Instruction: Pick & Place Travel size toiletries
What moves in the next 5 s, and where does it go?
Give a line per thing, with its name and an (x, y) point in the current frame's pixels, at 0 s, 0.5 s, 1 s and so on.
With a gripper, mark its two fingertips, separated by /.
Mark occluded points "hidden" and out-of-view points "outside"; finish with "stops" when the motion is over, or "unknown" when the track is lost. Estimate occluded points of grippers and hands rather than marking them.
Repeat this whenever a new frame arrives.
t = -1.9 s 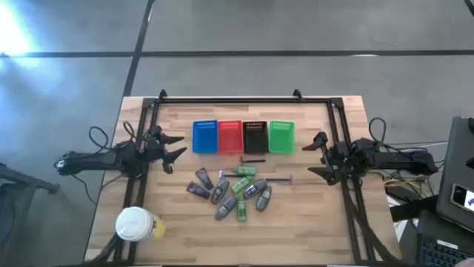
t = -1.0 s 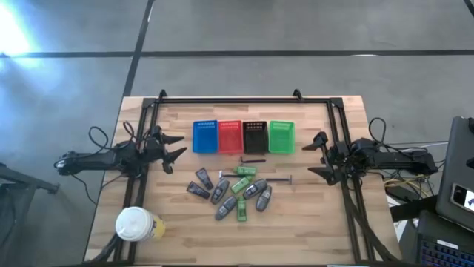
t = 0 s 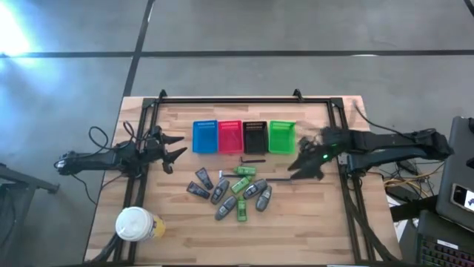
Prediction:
black disposable razor: (279, 179) (279, 179) hidden hidden hidden (287, 137) (283, 138) (278, 139) stops
robot's right gripper: (290, 180)/(289, 172) (283, 180)/(285, 166) (284, 186)/(279, 170) (280, 183)/(279, 177) (286, 169)/(286, 168) (285, 135)/(286, 135) (278, 140)/(283, 139) (277, 163)/(279, 154) (266, 169)/(266, 162) (252, 166)/(252, 158) (256, 170)/(256, 164)

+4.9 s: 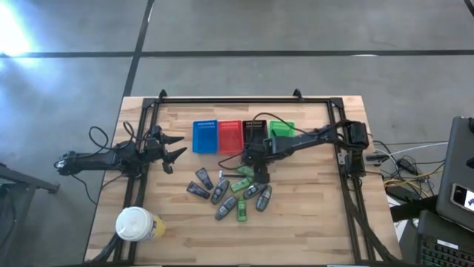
robot's right gripper: (256, 170)/(255, 164) (257, 169)/(257, 167) (264, 158)/(265, 157) (282, 141)/(283, 141) (279, 138)/(286, 138) (263, 162)/(267, 153) (274, 186)/(268, 176) (274, 203)/(263, 190) (272, 208)/(260, 199) (269, 202)/(261, 195) (259, 187)/(256, 177)

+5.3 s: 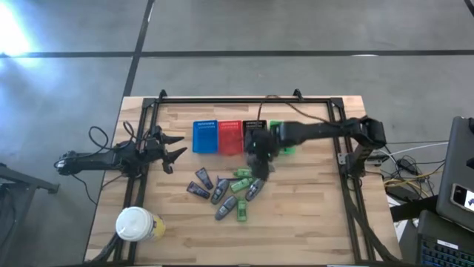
grey travel bottle: (267, 163) (244, 145) (233, 141) (229, 138) (230, 138) (229, 133) (230, 132) (228, 136) stops
robot's left gripper: (184, 139)/(187, 148) (184, 139)/(187, 148) (171, 122)/(173, 124) (188, 138)/(188, 141) (196, 133)/(200, 136) (198, 130)/(203, 134) (198, 132)/(203, 136) (198, 158)/(198, 167) (205, 173)/(207, 181) (214, 186)/(221, 197) (216, 189)/(225, 198)
robot's right gripper: (254, 166)/(256, 158) (231, 144)/(237, 141) (224, 131)/(230, 130) (221, 132)/(227, 131) (223, 130)/(229, 129) (221, 127)/(228, 127) (227, 125)/(237, 125) (237, 140)/(247, 130) (257, 152)/(264, 138) (273, 149)/(280, 136) (285, 149)/(293, 135)

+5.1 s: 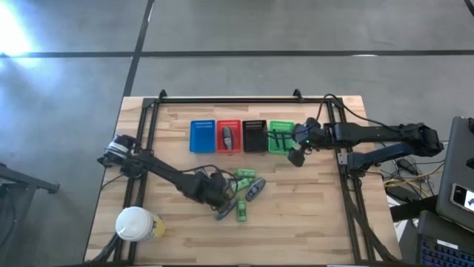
grey travel bottle: hidden (222, 188) (225, 131) (235, 136) stops
dark grey tube: (204, 177) (203, 177) (203, 177) (203, 177) (203, 177) hidden hidden hidden hidden (207, 141) (218, 145)
robot's left gripper: (217, 188)/(225, 197) (219, 184)/(225, 191) (221, 131)/(229, 132) (225, 133)/(234, 134) (216, 167)/(217, 179) (211, 172)/(206, 184) (212, 177)/(205, 186) (210, 180)/(207, 184) (209, 161)/(210, 165) (210, 133)/(213, 134) (224, 133)/(226, 134)
robot's right gripper: (286, 150)/(294, 136) (286, 148)/(293, 136) (285, 146)/(294, 135) (284, 153)/(292, 139) (284, 156)/(291, 143) (284, 156)/(291, 142) (284, 156)/(291, 143) (285, 155)/(291, 143) (285, 153)/(291, 142) (287, 153)/(295, 142) (290, 155)/(298, 145)

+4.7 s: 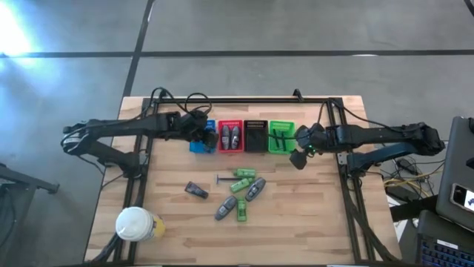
dark grey tube: (207, 141) (226, 148) hidden hidden hidden hidden hidden hidden hidden hidden (249, 145)
robot's left gripper: (211, 133)/(214, 134) (232, 141)/(233, 144) (240, 155)/(241, 159) (243, 153)/(243, 157) (243, 153)/(243, 157) (244, 151)/(245, 155) (243, 150)/(244, 154) (245, 151)/(246, 155) (247, 151)/(247, 155) (247, 152)/(247, 156) (237, 139)/(240, 149)
robot's right gripper: (290, 153)/(299, 141) (277, 156)/(283, 151) (257, 156)/(265, 154) (258, 156)/(265, 155) (257, 156)/(265, 155) (252, 155)/(259, 156) (242, 156)/(249, 156) (242, 156)/(250, 156) (243, 154)/(249, 154) (244, 154)/(248, 154) (252, 150)/(256, 149)

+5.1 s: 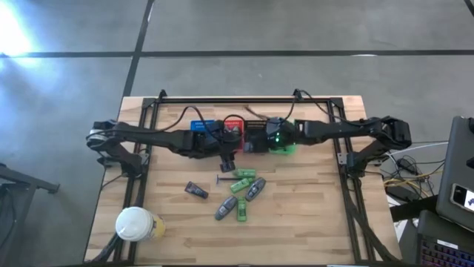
dark grey tube: (249, 145) (255, 137) (257, 133) (256, 133) (256, 134) (256, 135) (257, 134) (258, 134) (258, 134) (257, 135) (255, 137)
dark grey tube: (196, 190) (196, 190) (196, 190) (196, 190) (196, 190) (196, 190) (196, 190) (198, 190) (204, 191) (219, 182) (230, 169)
robot's left gripper: (234, 137)/(237, 148) (219, 148)/(223, 159) (219, 154)/(223, 165) (218, 153)/(223, 164) (217, 153)/(222, 165) (203, 173)/(203, 185) (201, 187)/(197, 198) (201, 185)/(198, 196) (206, 188)/(205, 195) (220, 178)/(220, 184) (229, 166)/(230, 171)
robot's right gripper: (253, 145)/(257, 144) (260, 137)/(263, 134) (259, 135)/(260, 130) (252, 142)/(252, 137) (252, 133)/(253, 123) (252, 127)/(254, 112) (272, 147)/(276, 130) (275, 158)/(280, 143) (263, 162)/(268, 150) (252, 170)/(259, 166) (236, 168)/(242, 166)

